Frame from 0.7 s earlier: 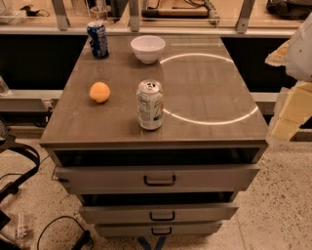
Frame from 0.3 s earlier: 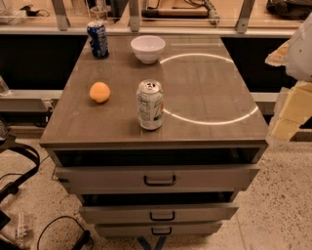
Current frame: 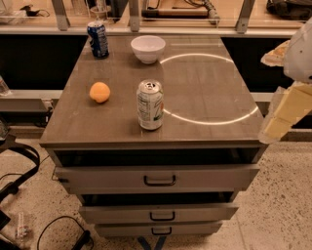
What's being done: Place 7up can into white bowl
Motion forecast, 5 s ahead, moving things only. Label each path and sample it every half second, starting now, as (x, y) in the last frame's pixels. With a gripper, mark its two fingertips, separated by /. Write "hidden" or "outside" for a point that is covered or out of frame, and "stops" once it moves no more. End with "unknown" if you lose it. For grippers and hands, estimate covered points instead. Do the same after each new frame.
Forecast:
silver 7up can: (150, 105) (150, 105) (150, 105) (150, 105) (150, 105) (150, 105) (149, 106) (147, 107) (146, 107) (146, 99) (154, 60)
robot gripper: (263, 140)/(262, 60) (230, 133)/(239, 63) (207, 128)/(218, 67) (189, 124)/(199, 71) (171, 119)/(182, 71) (150, 120)/(167, 71) (135, 114)/(151, 73) (124, 106)/(137, 77) (124, 103)/(134, 80) (125, 92)/(132, 72) (134, 49)/(142, 34)

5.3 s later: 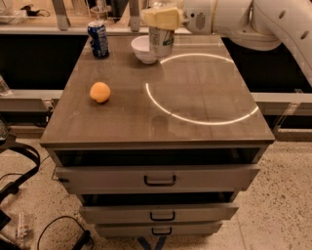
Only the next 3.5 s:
silver 7up can: (161, 30) (162, 10) (156, 7) (150, 11) (148, 21) (146, 29) (144, 32) (143, 32)
robot gripper: (142, 15)/(151, 4) (146, 0)/(153, 0) (142, 0)/(147, 0) (136, 1)/(142, 0) (134, 7)/(140, 3) (131, 13)/(137, 7) (129, 18)/(136, 12) (129, 18)/(135, 13)

